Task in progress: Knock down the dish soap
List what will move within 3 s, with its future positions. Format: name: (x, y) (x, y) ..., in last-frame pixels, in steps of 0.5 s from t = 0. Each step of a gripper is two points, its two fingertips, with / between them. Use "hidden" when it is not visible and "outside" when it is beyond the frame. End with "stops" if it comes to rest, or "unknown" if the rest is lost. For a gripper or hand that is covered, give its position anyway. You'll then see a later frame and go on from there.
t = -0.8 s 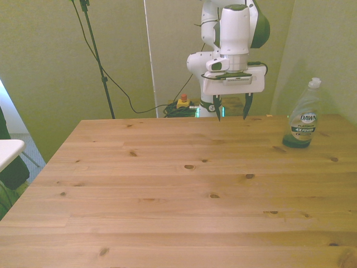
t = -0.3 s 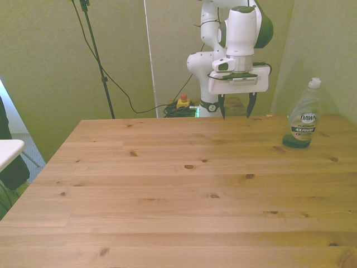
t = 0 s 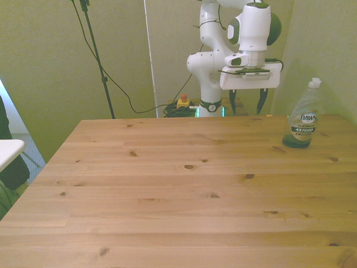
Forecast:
Dawn dish soap bottle: (303, 117) (303, 117) (303, 117) (303, 117) (303, 118) (304, 125) (305, 162)
robot gripper: (234, 116)/(258, 114) (255, 113)/(278, 113) (278, 116)/(302, 115) (291, 112)/(313, 111) (301, 110)/(313, 109) (307, 112)/(310, 112) (302, 129)/(303, 129)

